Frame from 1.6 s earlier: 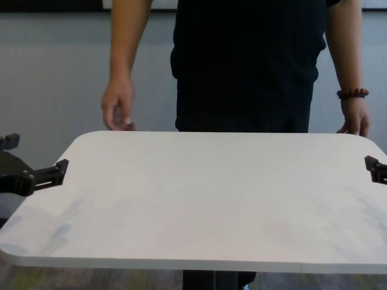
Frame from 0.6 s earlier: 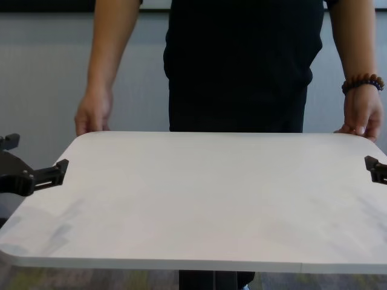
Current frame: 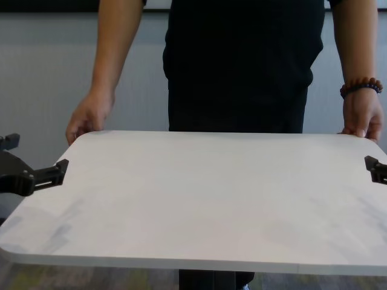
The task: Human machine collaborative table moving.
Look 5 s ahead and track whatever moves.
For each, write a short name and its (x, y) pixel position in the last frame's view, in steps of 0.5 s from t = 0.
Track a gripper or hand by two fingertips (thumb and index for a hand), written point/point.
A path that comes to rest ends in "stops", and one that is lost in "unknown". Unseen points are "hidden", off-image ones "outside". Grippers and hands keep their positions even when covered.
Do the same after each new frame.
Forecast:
left gripper: (17, 138)/(66, 163) (17, 138)/(66, 163) (17, 138)/(66, 163) (17, 138)/(66, 163) (17, 130)/(65, 166) (18, 173)/(58, 224) (18, 216)/(51, 282) (47, 222)/(72, 289) (48, 224)/(68, 286) (58, 220)/(74, 281) (67, 217)/(79, 276)
right gripper: (386, 136)/(367, 159) (386, 136)/(367, 159) (386, 136)/(367, 159) (386, 136)/(366, 160) (386, 134)/(365, 168) outside outside outside outside outside outside
hand on the left: (97, 131)/(72, 145) (95, 131)/(75, 143) (94, 132)/(77, 141) (95, 132)/(75, 141) (95, 132)/(75, 141) (96, 134)/(77, 141) stops
hand on the right: (360, 135)/(373, 143) (357, 134)/(368, 141) (352, 134)/(362, 139) (336, 137)/(346, 142) outside outside (356, 140)/(382, 152) (356, 140)/(380, 151) stops

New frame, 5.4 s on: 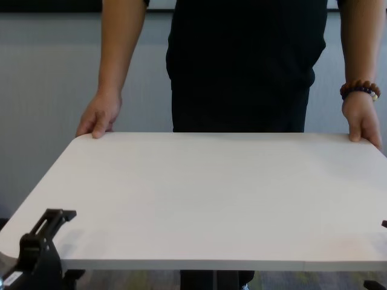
left gripper: (75, 214)/(83, 272) (76, 207)/(84, 265) (76, 202)/(84, 260) (73, 207)/(82, 263) (70, 212)/(79, 266) (67, 216)/(78, 268) (68, 215)/(78, 268) (68, 215)/(78, 268) (68, 215)/(78, 268) (68, 215)/(78, 268) (69, 218)/(77, 263)
right gripper: (383, 224)/(365, 283) (382, 218)/(364, 277) (380, 214)/(362, 273) (378, 215)/(360, 274) (375, 217)/(358, 276) (372, 218)/(356, 276) (371, 216)/(355, 275) (372, 217)/(356, 275) (372, 218)/(356, 274) (371, 219)/(356, 273) (370, 223)/(357, 268)
hand on the right: (354, 139)/(379, 150) (353, 139)/(377, 149) (353, 138)/(376, 148) (353, 138)/(373, 147) (353, 138)/(371, 145) stops

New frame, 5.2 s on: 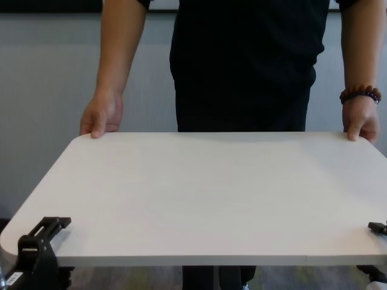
white table: (218, 193) (218, 193) (218, 193) (218, 192) (218, 191) (218, 190) (215, 188) (213, 182) (213, 168) (217, 154) (222, 142)
left gripper: (70, 221)/(77, 259) (71, 229)/(75, 250) (71, 230)/(75, 249) (71, 229)/(74, 247) (71, 228)/(74, 246) (71, 227)/(74, 245) (65, 225)/(68, 243) (60, 219)/(63, 237) (58, 200)/(60, 218) (60, 179)/(63, 196) (67, 161)/(68, 179)
right gripper: (369, 225)/(357, 264) (368, 228)/(363, 250) (368, 228)/(363, 248) (368, 228)/(363, 247) (368, 227)/(363, 247) (368, 227)/(363, 246) (365, 226)/(361, 246) (367, 221)/(362, 240) (368, 204)/(364, 223) (361, 186)/(358, 204) (353, 171)/(350, 189)
hand on the left: (95, 136)/(84, 141) (95, 136)/(83, 141) (95, 136)/(83, 141) (95, 135)/(83, 140) (95, 134)/(83, 139) (95, 133)/(83, 138) (91, 129)/(80, 135) (88, 123)/(76, 128) (86, 110)/(74, 115) (89, 99)/(76, 103) (95, 91)/(80, 96)
hand on the right: (353, 138)/(371, 144) (352, 139)/(369, 145) (352, 139)/(369, 145) (352, 138)/(369, 144) (352, 137)/(369, 143) (352, 136)/(369, 142) (350, 133)/(368, 140) (351, 128)/(369, 135) (352, 117)/(371, 124) (355, 107)/(375, 115) (358, 102)/(379, 110)

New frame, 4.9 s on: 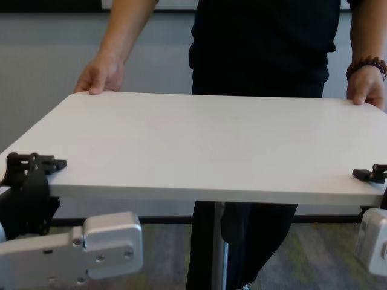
white table: (221, 143) (225, 135) (228, 128) (231, 122) (233, 117) (235, 117) (237, 117) (238, 122) (238, 131) (238, 139) (239, 146)
left gripper: (65, 164)/(67, 181) (72, 151)/(74, 168) (78, 141)/(80, 158) (84, 136)/(85, 152) (89, 131)/(91, 147) (95, 131)/(96, 147) (101, 132)/(102, 147) (105, 138)/(106, 153) (107, 148)/(108, 163) (109, 158)/(110, 173) (111, 167)/(112, 182)
right gripper: (354, 173)/(351, 191) (351, 165)/(348, 183) (347, 158)/(345, 176) (342, 153)/(340, 170) (337, 148)/(335, 165) (334, 147)/(332, 164) (331, 147)/(329, 163) (328, 153)/(326, 168) (323, 162)/(321, 178) (320, 171)/(318, 187) (319, 177)/(318, 193)
hand on the left: (94, 92)/(79, 97) (98, 86)/(86, 90) (103, 80)/(92, 84) (109, 76)/(97, 78) (115, 73)/(101, 74) (118, 74)/(104, 76) (121, 76)/(108, 78) (124, 82)/(110, 84) (125, 90)/(111, 92) (126, 98)/(112, 100) (127, 105)/(113, 107)
hand on the right: (358, 102)/(379, 111) (360, 100)/(381, 108) (362, 97)/(383, 105) (362, 91)/(383, 99) (363, 86)/(383, 95) (362, 87)/(382, 95) (361, 87)/(381, 95) (359, 92)/(379, 100) (357, 100)/(376, 107) (355, 107)/(374, 114) (354, 111)/(373, 118)

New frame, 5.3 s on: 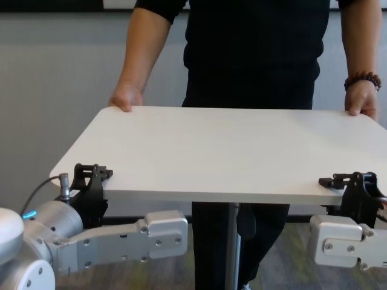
white table: (239, 150) (240, 154) (240, 158) (239, 161) (238, 163) (238, 163) (238, 164) (238, 165) (238, 165) (238, 167) (237, 170)
left gripper: (112, 173)/(113, 188) (113, 178)/(114, 193) (113, 183)/(114, 199) (112, 188)/(113, 203) (111, 189)/(112, 204) (110, 189)/(111, 205) (111, 190)/(112, 209) (112, 186)/(114, 218) (111, 181)/(115, 224) (108, 185)/(112, 232) (100, 186)/(101, 237)
right gripper: (319, 181)/(317, 197) (319, 186)/(317, 202) (318, 190)/(316, 206) (316, 194)/(314, 209) (314, 194)/(312, 210) (314, 194)/(312, 211) (315, 190)/(312, 217) (316, 184)/(311, 227) (317, 180)/(311, 232) (319, 181)/(313, 234) (324, 183)/(318, 239)
hand on the left: (127, 109)/(113, 111) (128, 113)/(114, 115) (129, 117)/(114, 119) (128, 121)/(114, 122) (127, 122)/(112, 123) (127, 122)/(112, 124) (126, 123)/(112, 124) stops
hand on the right: (354, 114)/(372, 120) (354, 116)/(373, 123) (354, 119)/(373, 126) (353, 122)/(373, 129) (351, 123)/(370, 130) (351, 123)/(370, 130) (352, 123)/(372, 130) (353, 123)/(372, 130) stops

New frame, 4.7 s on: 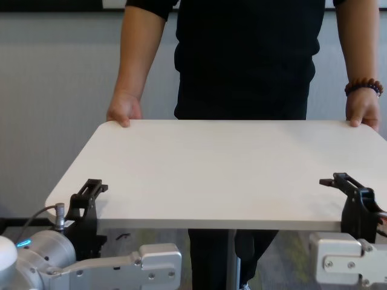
left gripper: (107, 188)/(109, 236) (95, 184)/(95, 239) (68, 184)/(73, 243) (48, 177)/(62, 238) (44, 161)/(71, 216) (46, 151)/(83, 199) (44, 166)/(87, 221) (50, 180)/(95, 236) (48, 190)/(97, 243) (47, 199)/(98, 248) (47, 200)/(98, 249)
right gripper: (320, 182)/(314, 236) (326, 183)/(321, 240) (331, 183)/(321, 247) (335, 173)/(319, 239) (334, 149)/(306, 213) (330, 134)/(289, 194) (335, 141)/(294, 201) (342, 146)/(298, 211) (344, 161)/(299, 227) (345, 173)/(299, 240) (341, 173)/(296, 239)
hand on the left: (125, 125)/(111, 126) (124, 126)/(109, 127) (124, 126)/(109, 128) (118, 128)/(101, 132) (102, 135)/(87, 142) (89, 146)/(79, 149) (84, 150)/(74, 157) (80, 156)/(71, 162) stops
hand on the right: (354, 124)/(374, 131) (354, 125)/(374, 132) (354, 126)/(375, 132) (360, 131)/(380, 137) (373, 140)/(386, 144) (382, 145)/(386, 149) (386, 148)/(386, 153) (386, 150)/(386, 155) stops

